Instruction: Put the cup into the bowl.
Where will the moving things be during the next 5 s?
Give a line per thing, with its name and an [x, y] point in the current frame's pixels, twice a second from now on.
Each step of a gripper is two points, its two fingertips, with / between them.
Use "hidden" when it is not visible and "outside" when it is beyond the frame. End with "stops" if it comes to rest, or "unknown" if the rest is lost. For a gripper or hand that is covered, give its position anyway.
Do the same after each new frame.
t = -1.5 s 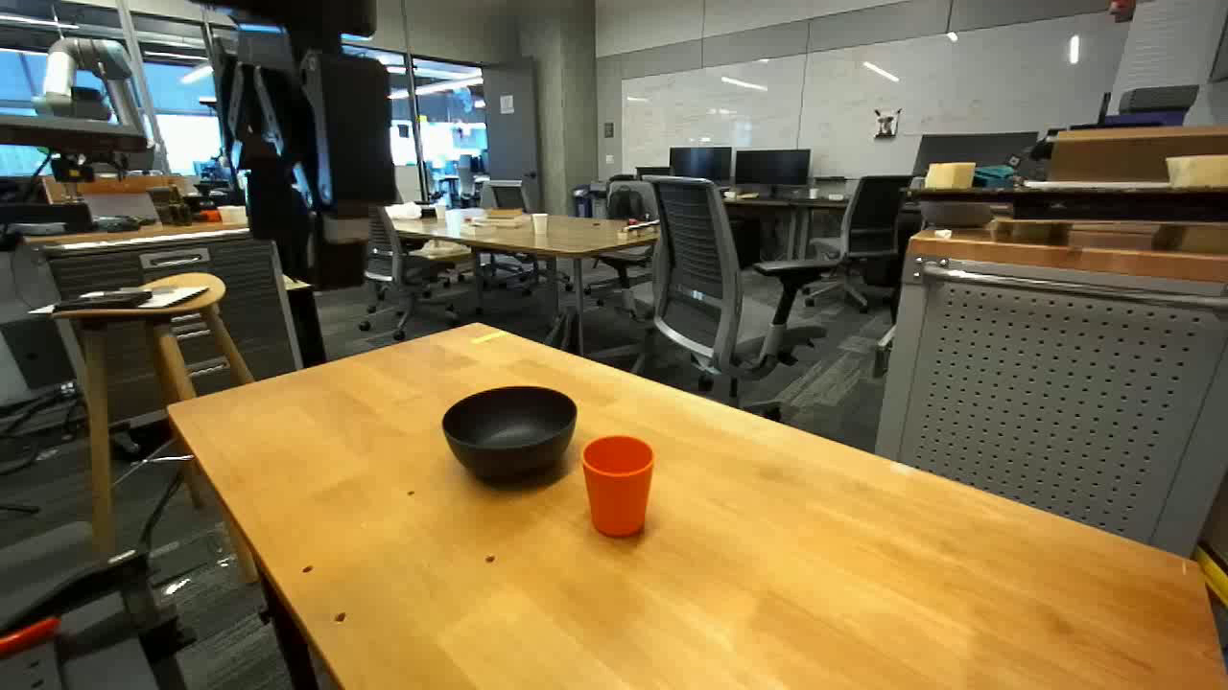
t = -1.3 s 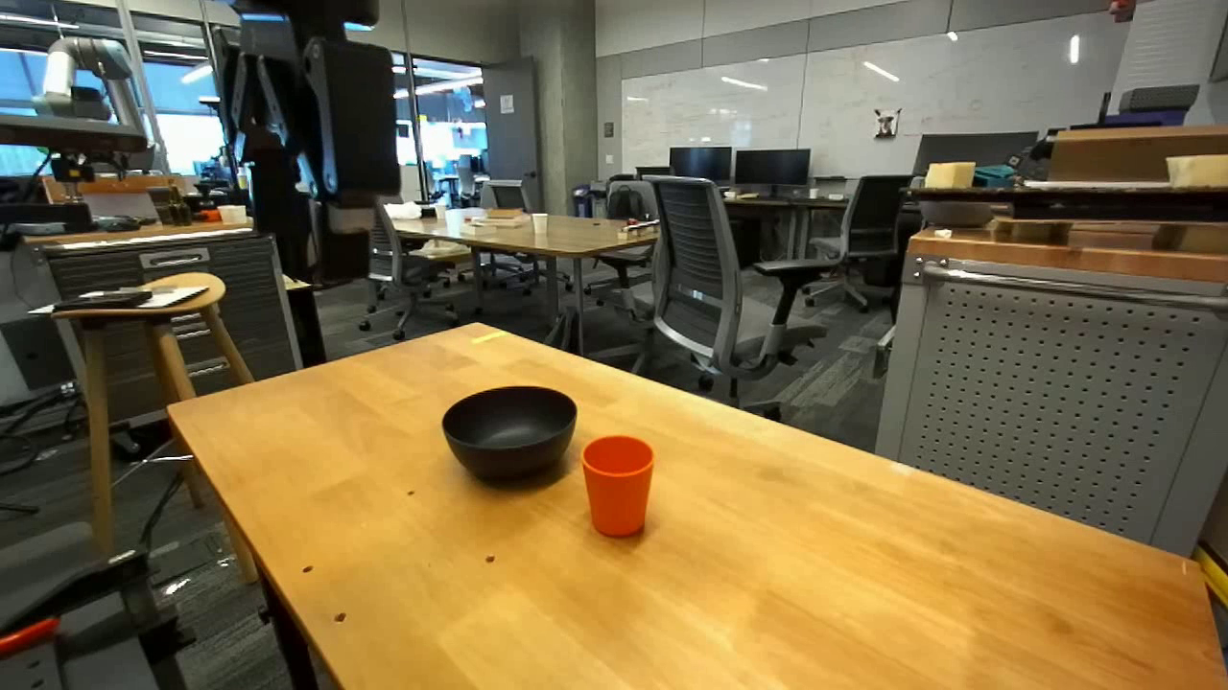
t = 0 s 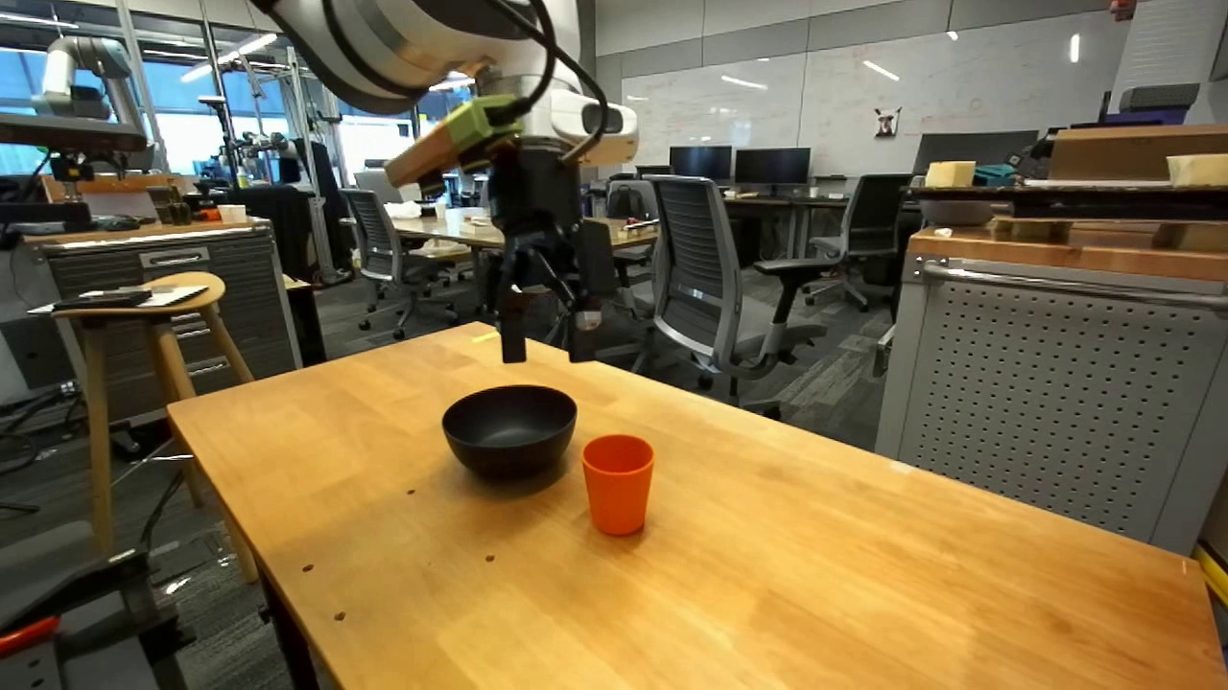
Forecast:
orange plastic cup: [618, 485] [618, 485] [618, 485] [615, 486] [602, 491] [591, 449] [538, 380] [481, 374] [483, 399] [511, 422] [520, 429]
gripper: [582, 362]/[518, 365] [636, 403]/[572, 389] [652, 468]/[587, 437] [650, 505]/[601, 479] [628, 512]/[618, 506] [625, 480]/[619, 477] [568, 376]/[562, 374] [496, 376]/[491, 375] [513, 403]/[507, 402] [544, 421]/[537, 420] [553, 399]/[508, 392]

